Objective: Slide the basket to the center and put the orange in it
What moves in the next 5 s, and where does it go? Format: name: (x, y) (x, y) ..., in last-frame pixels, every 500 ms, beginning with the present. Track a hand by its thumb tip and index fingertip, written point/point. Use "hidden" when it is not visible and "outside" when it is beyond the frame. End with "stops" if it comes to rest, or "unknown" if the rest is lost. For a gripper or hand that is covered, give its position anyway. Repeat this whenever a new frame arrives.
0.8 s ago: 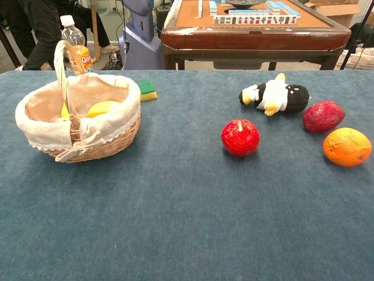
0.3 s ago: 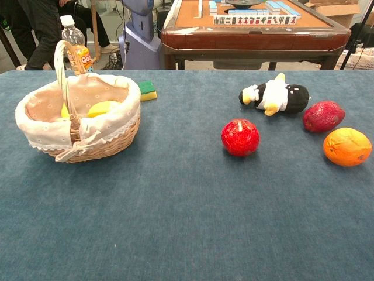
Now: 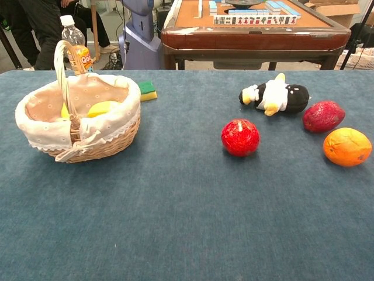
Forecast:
wicker basket with cloth lining: (79, 114) (79, 114) (79, 114) (79, 114) (79, 114) (80, 112) (98, 94) (131, 93) (156, 99) (173, 110) (178, 116)
round red fruit: (240, 138) (240, 138) (240, 138) (240, 138) (240, 138) (240, 138) (240, 138) (240, 138) (240, 138) (252, 148) (267, 157)
yellow starfruit: (105, 113) (105, 113) (105, 113) (105, 113) (105, 113) (106, 112) (108, 94) (135, 96) (161, 100) (179, 109) (184, 115)
yellow banana: (68, 115) (68, 115) (68, 115) (68, 115) (68, 115) (68, 112) (70, 106) hidden (132, 109) (142, 117) (148, 121)
left robot hand: outside outside (26, 71)/(47, 24) (44, 71)/(68, 25) (68, 68)/(86, 29) (83, 59)/(85, 32) (98, 32)/(92, 10) (129, 22)/(116, 3) (162, 33)/(148, 13) (185, 45)/(171, 23) (187, 57)/(187, 23)

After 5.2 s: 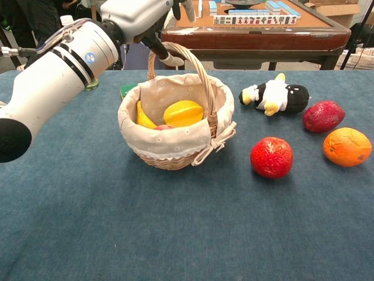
orange: (347, 147) (347, 147) (347, 147) (347, 147) (345, 146) (332, 130) (281, 77) (223, 76) (196, 88) (197, 124) (197, 124)
left robot hand: (183, 63)/(192, 20) (131, 63)/(131, 0) (62, 63)/(58, 0) outside outside outside outside outside outside outside outside
right robot hand: outside outside outside (373, 146)/(345, 104) (357, 159)/(314, 121) (340, 145)/(310, 117) (286, 92)/(262, 62) (226, 87)/(206, 54) (214, 79)/(185, 28) (255, 63)/(226, 8) outside

